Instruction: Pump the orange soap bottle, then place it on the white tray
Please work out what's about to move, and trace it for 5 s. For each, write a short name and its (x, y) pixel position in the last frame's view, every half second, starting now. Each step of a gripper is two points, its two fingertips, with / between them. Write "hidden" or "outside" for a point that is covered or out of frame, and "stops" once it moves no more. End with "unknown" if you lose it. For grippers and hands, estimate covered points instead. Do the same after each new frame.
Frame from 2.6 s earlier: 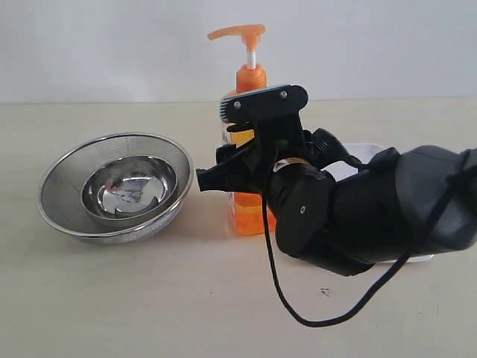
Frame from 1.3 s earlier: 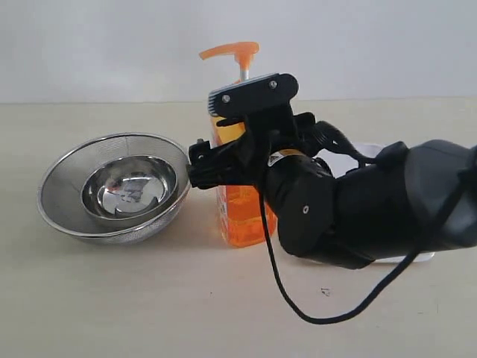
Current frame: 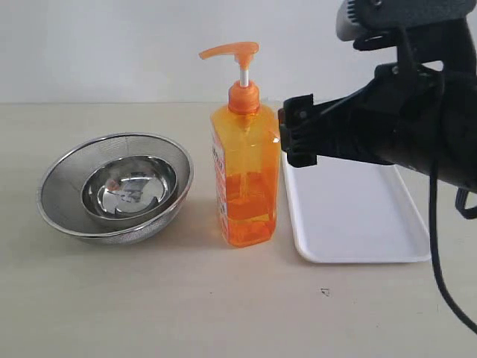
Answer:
orange soap pump bottle: (244, 160) (244, 160) (244, 160) (244, 160) (244, 160) (244, 157) (244, 155) (251, 153) (253, 152) (244, 137) (232, 121)
robot's right gripper: (288, 116)/(381, 99) (291, 117)/(385, 102) (224, 169)/(306, 144) (212, 167)/(284, 139) (210, 149)/(282, 126) (213, 151)/(282, 132) (215, 149)/(284, 130) (227, 145)/(274, 134) (230, 142)/(277, 133) (207, 124)/(252, 106) (196, 124)/(236, 94)

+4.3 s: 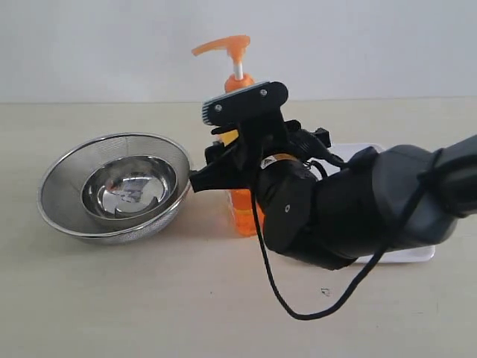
orange soap pump bottle: (250, 151) (235, 116) (227, 129) (222, 135) stops
robot's right gripper: (219, 143)/(265, 128) (210, 120)/(253, 95) (203, 132)/(240, 104) (205, 137)/(247, 117) (203, 137)/(246, 118) stops

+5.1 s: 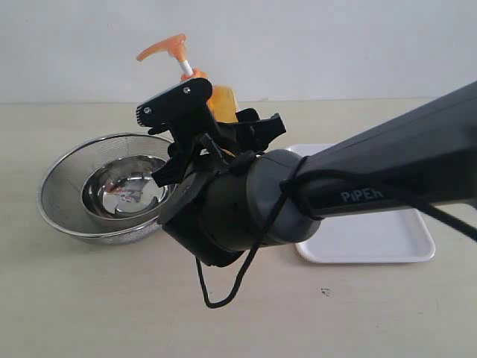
orange soap pump bottle: (221, 134) (221, 134) (221, 134) (221, 133) (215, 133) (209, 133) stops
robot's left gripper: outside outside outside outside outside outside outside outside (132, 3)/(134, 4) (139, 24)/(141, 26) (145, 12)/(147, 13)
robot's right gripper: (201, 137)/(244, 118) (201, 137)/(244, 118) (201, 137)/(244, 118) (199, 135)/(243, 119) (191, 140)/(233, 119) (187, 143)/(227, 118) (194, 138)/(234, 116) (188, 140)/(228, 117) (188, 140)/(229, 117) (185, 141)/(226, 118) (184, 142)/(225, 119)

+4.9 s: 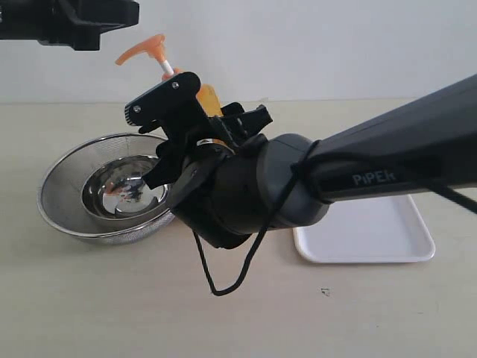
robot's left gripper: (140, 14)/(142, 15) (151, 27)/(153, 29) (154, 33)/(156, 35) (160, 37)/(162, 38) (161, 37)/(163, 38) (161, 42)/(163, 43) (157, 47)/(159, 48) (157, 46)/(159, 47) (157, 46)/(159, 47) (156, 46)/(158, 47) (133, 14)/(135, 15)

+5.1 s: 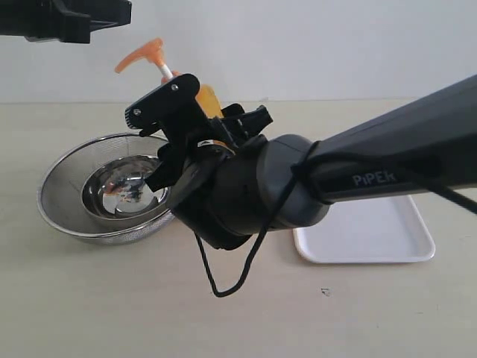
orange soap pump bottle: (208, 132) (210, 128) (201, 126) (199, 125) (200, 125) (200, 125) (200, 125) (202, 124) stops
robot's left gripper: (133, 14)/(135, 15) (134, 15)/(136, 16) (137, 16)/(140, 17) (145, 36)/(147, 37) (152, 35)/(154, 36) (147, 18)/(149, 19) (153, 30)/(155, 31) (155, 32)/(157, 34) (162, 35)/(164, 37) (162, 37)/(164, 38) (163, 40)/(165, 41)
robot's right gripper: (186, 143)/(226, 119) (188, 135)/(229, 113) (174, 134)/(214, 111) (175, 135)/(215, 112) (177, 134)/(217, 111) (177, 134)/(217, 111) (177, 134)/(217, 111) (177, 134)/(217, 111) (180, 133)/(221, 110) stops

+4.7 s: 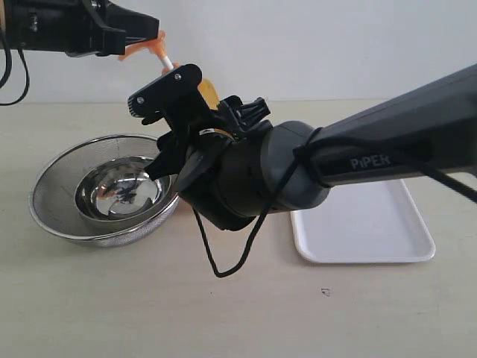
orange soap pump bottle: (204, 123) (204, 123) (204, 123) (204, 123) (203, 123) (202, 124) (203, 123) (209, 122) (216, 122) (219, 122) (224, 122)
robot's left gripper: (163, 40)/(165, 41) (163, 40)/(165, 41) (163, 40)/(165, 41) (163, 41)/(165, 42) (163, 41)/(165, 42) outside outside outside outside outside outside
robot's right gripper: (182, 133)/(222, 110) (182, 133)/(222, 110) (182, 133)/(222, 110) (182, 133)/(222, 110) (182, 133)/(222, 110) (180, 133)/(220, 110) (180, 133)/(220, 111) (191, 130)/(233, 112) (198, 128)/(241, 115) (200, 126)/(245, 121) (211, 123)/(257, 120)

